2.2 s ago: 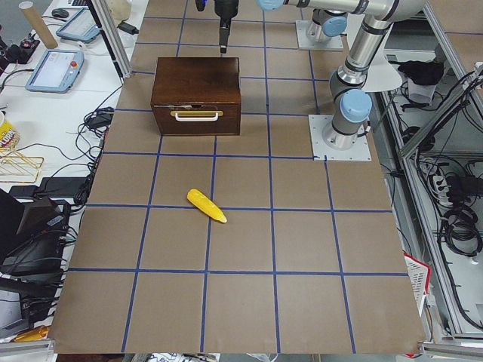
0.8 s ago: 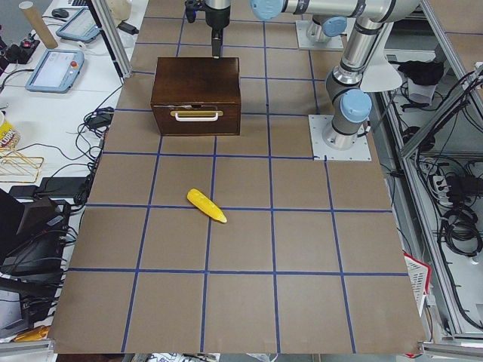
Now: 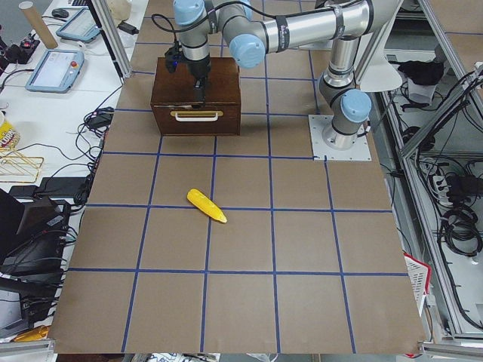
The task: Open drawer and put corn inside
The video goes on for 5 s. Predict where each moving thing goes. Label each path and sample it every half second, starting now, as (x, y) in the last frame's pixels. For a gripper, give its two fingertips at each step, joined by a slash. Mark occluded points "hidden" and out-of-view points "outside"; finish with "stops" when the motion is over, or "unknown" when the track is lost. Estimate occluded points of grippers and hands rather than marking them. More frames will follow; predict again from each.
wooden drawer with white handle: (196, 105) (196, 105) (196, 105) (196, 105) (196, 105) (196, 105) (196, 105) (196, 106) (196, 109) (196, 113) (196, 117)
robot's left gripper: (203, 104)/(206, 86) (196, 124)/(200, 105) (194, 135)/(196, 115) (196, 135)/(197, 115) (197, 135)/(197, 115) (195, 136)/(196, 115) (196, 136)/(196, 116) (196, 140)/(196, 120) (196, 142)/(196, 122) (196, 149)/(196, 128) (197, 155)/(196, 134)

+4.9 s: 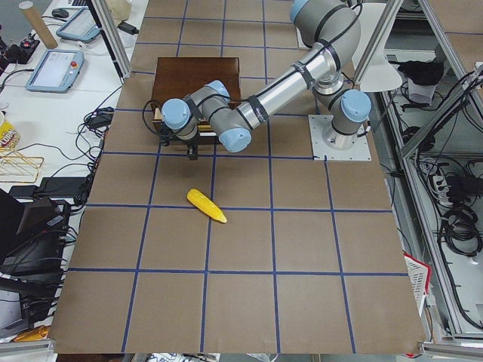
yellow corn cob: (206, 205) (206, 205) (206, 205) (206, 205) (206, 205) (206, 205) (206, 205) (206, 205) (207, 205) (207, 203) (201, 190)
robot's left gripper: (197, 155)/(196, 133) (197, 161)/(196, 140) (197, 166)/(196, 145) (196, 169)/(195, 148) (194, 181)/(197, 159) (194, 201)/(201, 181) (197, 209)/(205, 189) (198, 211)/(206, 191) (200, 207)/(204, 197) (200, 204)/(202, 198) (194, 192)/(196, 187)

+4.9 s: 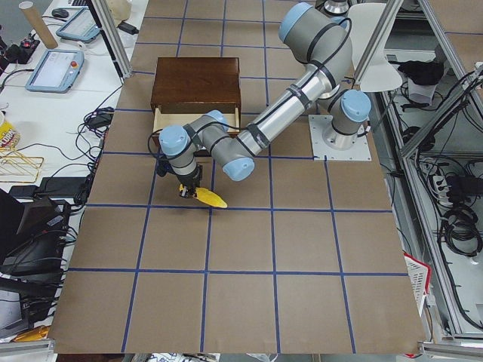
yellow corn cob: (203, 195) (191, 157) (190, 142) (191, 129) (192, 119) (191, 123) (190, 128) stops
robot's left gripper: (195, 195)/(198, 190) (182, 158)/(184, 153) (178, 124)/(179, 118) (179, 120)/(179, 115) (186, 123)/(186, 117) (187, 127)/(187, 112) (185, 116)/(185, 98) (191, 84)/(192, 67) (206, 55)/(207, 39) (224, 48)/(225, 32) (225, 52)/(226, 36)

